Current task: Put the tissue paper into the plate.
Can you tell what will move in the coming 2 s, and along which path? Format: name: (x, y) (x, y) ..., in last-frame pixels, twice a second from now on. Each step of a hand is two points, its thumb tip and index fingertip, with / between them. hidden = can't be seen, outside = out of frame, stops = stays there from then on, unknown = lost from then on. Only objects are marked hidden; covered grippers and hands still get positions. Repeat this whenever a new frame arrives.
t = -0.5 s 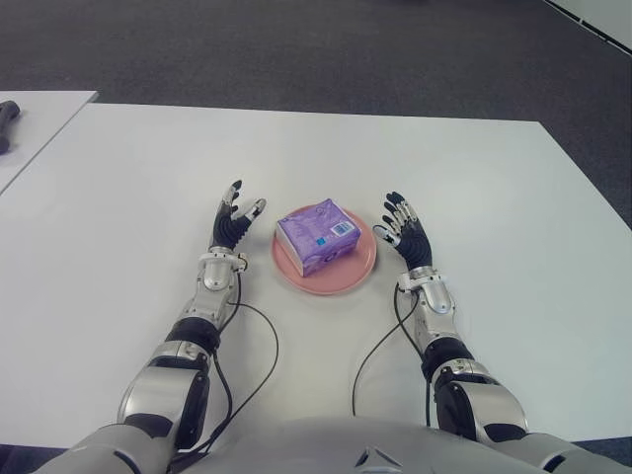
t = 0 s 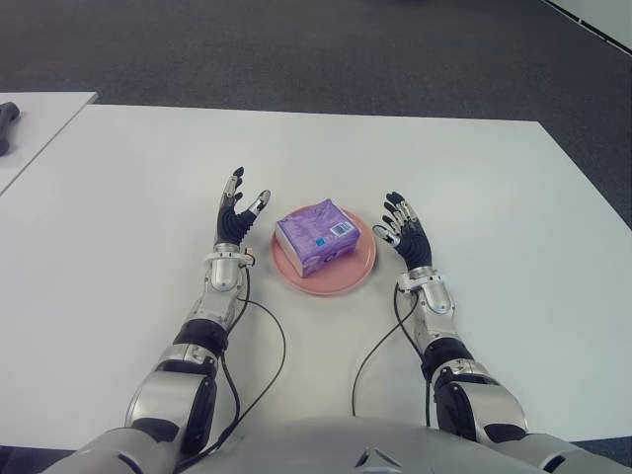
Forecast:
left robot hand: (268, 192)/(241, 169) (263, 202)/(236, 181) (263, 206)/(240, 187) stops

